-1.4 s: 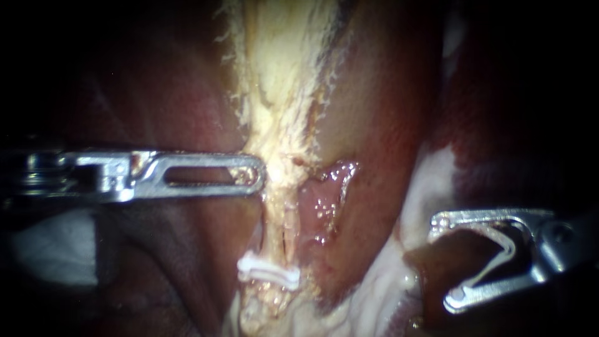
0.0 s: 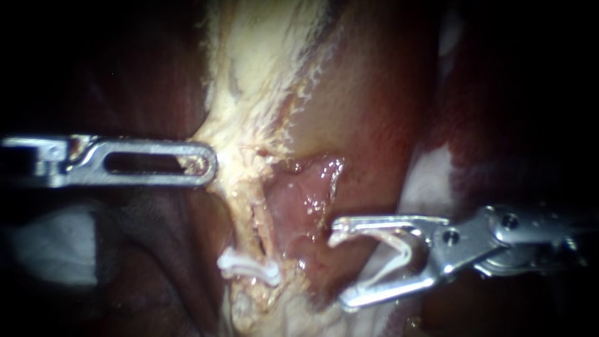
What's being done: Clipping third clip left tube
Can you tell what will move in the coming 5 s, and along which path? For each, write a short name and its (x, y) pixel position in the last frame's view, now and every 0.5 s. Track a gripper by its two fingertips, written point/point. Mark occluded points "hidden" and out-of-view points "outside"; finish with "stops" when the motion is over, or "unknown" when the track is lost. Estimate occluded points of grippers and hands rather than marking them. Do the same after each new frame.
white surgical clip: (374, 259) (324, 253) (282, 248) (275, 246) (269, 245) (260, 246) (246, 259) (232, 271) (225, 258) (217, 245) (210, 232)
pair of closed white clips: (249, 267) (247, 267) (246, 268) (244, 270) (241, 271) (239, 273) (235, 275) (231, 278) (232, 276) stops
left gripper: (216, 164)/(212, 160) (218, 168)/(214, 164) (219, 172)/(215, 168) (219, 174)/(216, 171) stops
right gripper: (333, 226)/(342, 302) (287, 223)/(292, 292) (250, 220)/(251, 283) (247, 218)/(242, 280) (245, 215)/(233, 277) (238, 216)/(224, 278) (216, 232)/(213, 295) (194, 249)/(201, 312) (187, 241)/(192, 289) (181, 233)/(182, 266) (174, 226)/(172, 242)

